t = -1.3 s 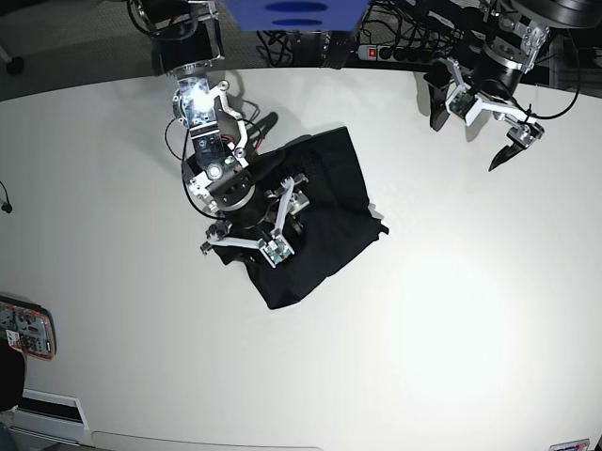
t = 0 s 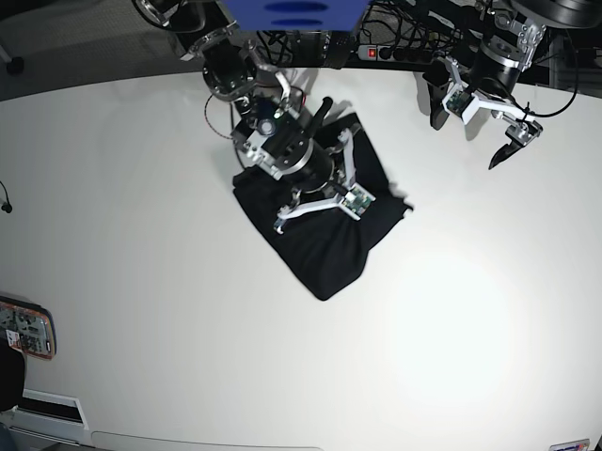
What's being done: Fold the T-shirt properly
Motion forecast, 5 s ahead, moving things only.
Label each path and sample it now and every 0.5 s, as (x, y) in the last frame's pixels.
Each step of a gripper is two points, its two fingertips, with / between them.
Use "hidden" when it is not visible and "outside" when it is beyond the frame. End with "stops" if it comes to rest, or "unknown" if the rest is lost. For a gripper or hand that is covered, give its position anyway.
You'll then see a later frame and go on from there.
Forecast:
black T-shirt: (321, 205) (332, 198) (332, 198) (332, 198) (336, 200) (332, 205) (322, 213) (318, 219) (309, 218) (302, 218) (298, 218)
robot's left gripper: (485, 172)/(435, 136) (485, 172)/(436, 136) (414, 167)/(370, 126) (350, 137)/(316, 91) (366, 155)/(330, 111) (425, 216)/(380, 183) (435, 248)/(391, 217) (432, 285)/(389, 256) (399, 306)/(359, 275) (368, 324)/(328, 293) (402, 326)/(353, 297)
robot's right gripper: (332, 206)/(332, 207) (353, 207)/(347, 213) (363, 213)/(337, 237) (340, 294)/(313, 316) (327, 261)/(306, 281) (309, 265)/(289, 285) (263, 243)/(241, 261) (244, 218)/(220, 235) (256, 183)/(231, 201) (256, 179)/(231, 198) (197, 226)/(168, 238)

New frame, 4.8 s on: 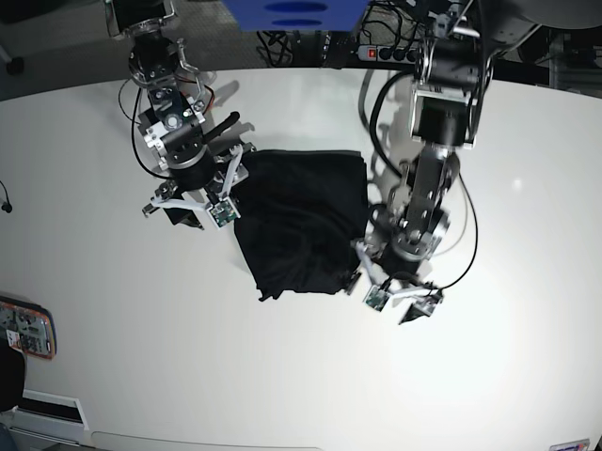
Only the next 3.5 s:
robot's left gripper: (381, 328)/(337, 300) (444, 283)/(384, 260) (465, 199)/(398, 169) (458, 140)/(396, 109) (422, 74)/(375, 34) (433, 11)/outside (407, 30)/outside (443, 30)/outside
robot's right gripper: (218, 201)/(190, 216) (183, 257)/(150, 267) (140, 230)/(104, 239) (80, 152)/(45, 154) (82, 76)/(53, 76) outside outside outside

